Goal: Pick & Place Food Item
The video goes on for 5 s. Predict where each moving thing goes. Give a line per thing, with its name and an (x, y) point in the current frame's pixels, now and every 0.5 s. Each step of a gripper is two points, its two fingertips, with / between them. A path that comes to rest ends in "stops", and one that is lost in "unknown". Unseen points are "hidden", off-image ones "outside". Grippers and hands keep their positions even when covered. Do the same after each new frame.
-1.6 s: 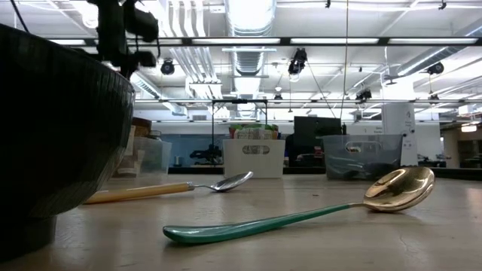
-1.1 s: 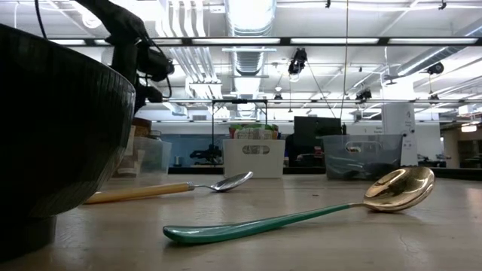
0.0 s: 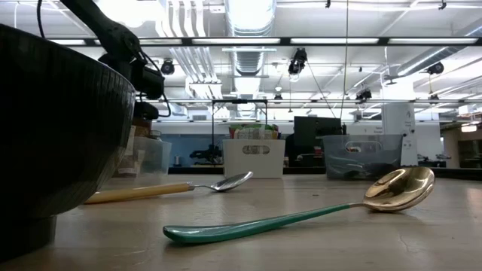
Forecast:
robot's left gripper: (105, 150)/(120, 149) (103, 159)/(118, 159) (102, 159)/(125, 158) (98, 158)/(125, 156) (109, 134)/(134, 131) (126, 101)/(147, 91) (154, 84)/(174, 59) (179, 102)/(197, 79) (174, 136)/(186, 124) (181, 174)/(194, 167) (180, 193)/(187, 193)

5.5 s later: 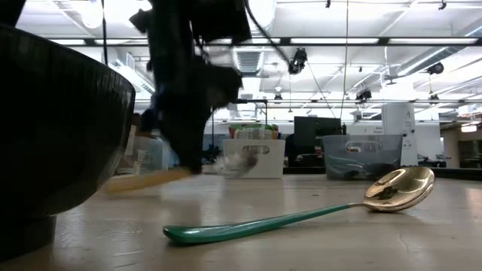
silver spoon with wooden handle: (182, 172) (209, 184) (209, 184) (209, 184) (212, 184) (219, 180) (223, 177) (222, 177) (217, 175) (227, 140) (257, 79)
robot's left gripper: (192, 171)/(193, 171) (227, 99)/(228, 99) (237, 137)/(250, 125) (232, 163)/(244, 159) (226, 194)/(232, 195) (240, 179)/(241, 179) (242, 173)/(242, 173) (240, 175)/(240, 175) (238, 170)/(238, 170) (246, 134)/(246, 134) (260, 73)/(260, 73)

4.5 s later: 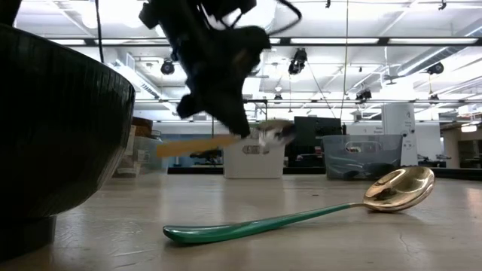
silver spoon with wooden handle: (227, 140) (257, 79) (284, 25) hidden hidden hidden hidden hidden hidden (329, 2) (334, 23)
robot's left gripper: (246, 134)/(246, 134) (260, 73)/(260, 73) (292, 4)/(292, 4) outside outside outside outside outside outside outside outside

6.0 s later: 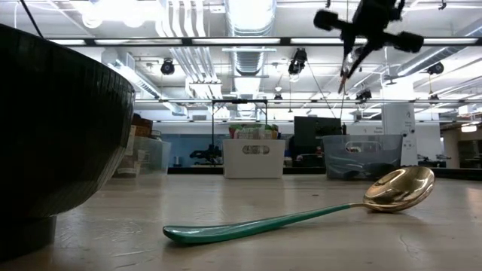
silver spoon with wooden handle: (345, 75) (349, 104) (361, 139) (364, 150) (362, 150) (359, 161) stops
robot's left gripper: outside outside outside outside outside outside outside outside outside (179, 4)/(179, 4) (159, 4)/(159, 4)
robot's right gripper: (345, 74)/(343, 74) (341, 110)/(340, 110) (352, 139)/(351, 139) (353, 155)/(352, 155) (345, 161)/(342, 160) (353, 163)/(341, 159) (338, 146)/(321, 135) (346, 116)/(334, 115) (357, 42)/(328, 58) (396, 53)/(336, 74) (365, 106)/(311, 117)

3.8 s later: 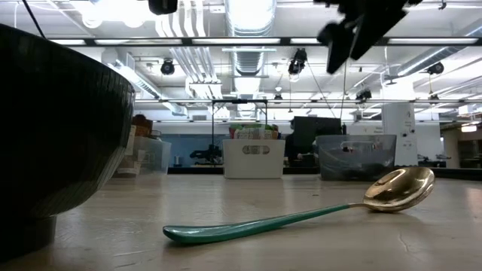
gold spoon with green handle: (307, 212) (307, 212) (307, 212) (307, 212) (307, 212) (307, 212) (307, 212) (327, 210) (346, 172) (352, 139) (357, 106)
robot's left gripper: outside outside (165, 1)/(165, 1) (151, 7)/(151, 7) (145, 3)/(145, 3) outside outside outside outside outside (155, 1)/(155, 1)
robot's right gripper: (349, 65)/(330, 78) (383, 53)/(336, 71) (373, 72)/(313, 92) (360, 136)/(318, 142) (377, 178)/(337, 174) (361, 185)/(326, 177) (380, 214)/(345, 203) (368, 220)/(367, 220) (377, 181)/(377, 181) (363, 52)/(364, 52) (362, 48)/(362, 48)

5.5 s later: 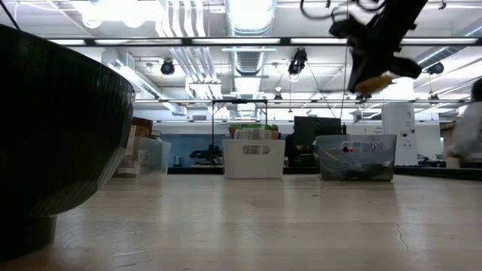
gold spoon with green handle: (356, 88) (355, 115) (356, 138) (358, 153) (359, 157) stops
robot's left gripper: outside outside outside outside outside outside outside (141, 29)/(141, 29) (135, 29)/(135, 29) (137, 46)/(137, 46) (136, 63)/(136, 63)
robot's right gripper: (350, 89)/(350, 89) (351, 120)/(351, 120) (353, 138)/(354, 138) (353, 155)/(353, 155) (352, 158)/(352, 158) (343, 155)/(357, 160) (332, 106)/(348, 120) (347, 18)/(353, 50) outside outside/(369, 3) outside/(369, 30)

